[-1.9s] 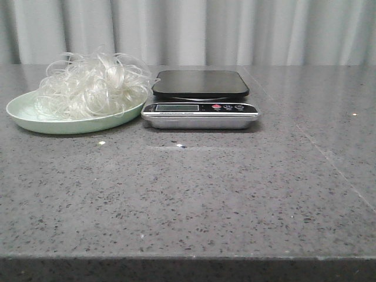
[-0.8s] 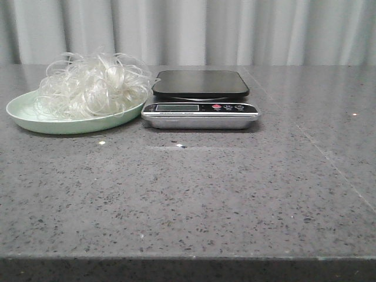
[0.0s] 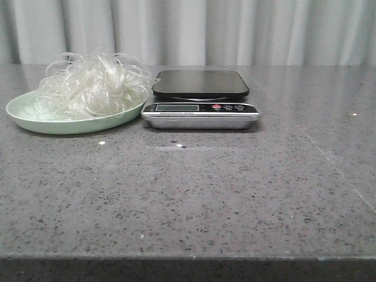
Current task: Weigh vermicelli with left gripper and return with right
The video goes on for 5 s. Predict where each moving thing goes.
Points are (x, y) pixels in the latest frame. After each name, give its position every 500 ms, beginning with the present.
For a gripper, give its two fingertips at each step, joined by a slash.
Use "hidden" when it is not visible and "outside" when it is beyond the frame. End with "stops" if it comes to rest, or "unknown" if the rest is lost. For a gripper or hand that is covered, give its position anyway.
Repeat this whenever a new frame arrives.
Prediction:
white vermicelli bundle: (95, 87) (95, 87) (95, 87) (94, 88) (92, 90) (128, 83) (173, 72) (202, 65) stops
left gripper: outside outside (31, 24)/(91, 13) (59, 65)/(117, 60) (74, 80)/(117, 82) (113, 69)/(149, 73) (159, 54)/(191, 58) (174, 29)/(212, 30) (152, 6)/(204, 0) outside outside

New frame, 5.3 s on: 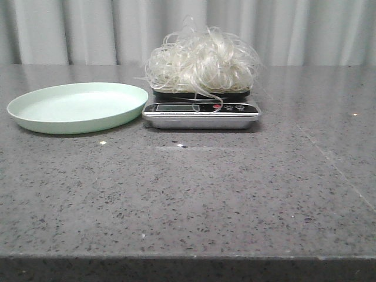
white vermicelli bundle: (203, 63) (203, 63) (203, 63) (203, 63) (199, 61) (192, 59) (138, 46) (76, 65) (88, 88) stops
right gripper: outside outside outside outside outside (181, 46)/(211, 37) (128, 31)/(160, 24) (66, 21)/(107, 24) (79, 4)/(128, 17) outside outside

